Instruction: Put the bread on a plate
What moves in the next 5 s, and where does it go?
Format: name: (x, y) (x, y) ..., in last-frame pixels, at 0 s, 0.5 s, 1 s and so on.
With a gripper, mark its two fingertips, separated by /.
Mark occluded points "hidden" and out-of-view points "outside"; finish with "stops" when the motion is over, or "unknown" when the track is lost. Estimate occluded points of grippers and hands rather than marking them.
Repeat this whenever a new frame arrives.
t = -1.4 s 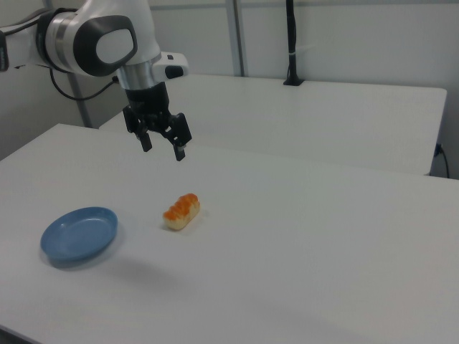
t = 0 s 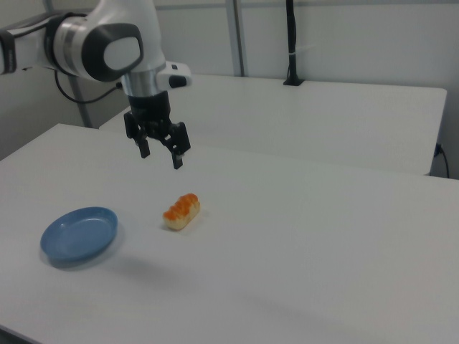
orange-topped bread roll: (181, 211) (181, 211) (181, 211) (174, 207) (162, 199) (147, 195) (121, 210) (95, 225) (75, 237) stops
gripper: (179, 168)/(150, 158) (197, 191)/(169, 181) (194, 207)/(170, 198) (194, 216)/(173, 210) (187, 205)/(176, 202) (157, 197)/(144, 194) (117, 210)/(103, 210) (89, 220)/(70, 219) (92, 217)/(67, 215) (120, 187)/(94, 183) (161, 162)/(131, 156)

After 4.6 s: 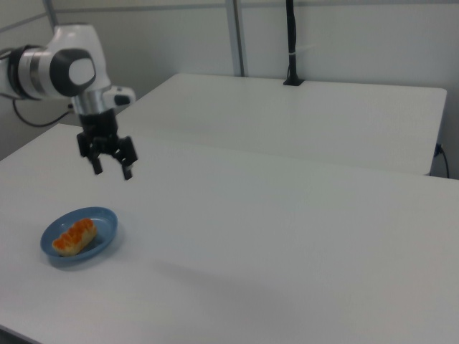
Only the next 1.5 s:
gripper: (130, 179)/(103, 174) (164, 161)/(135, 156) (172, 161)/(143, 155) (172, 156)/(143, 151)

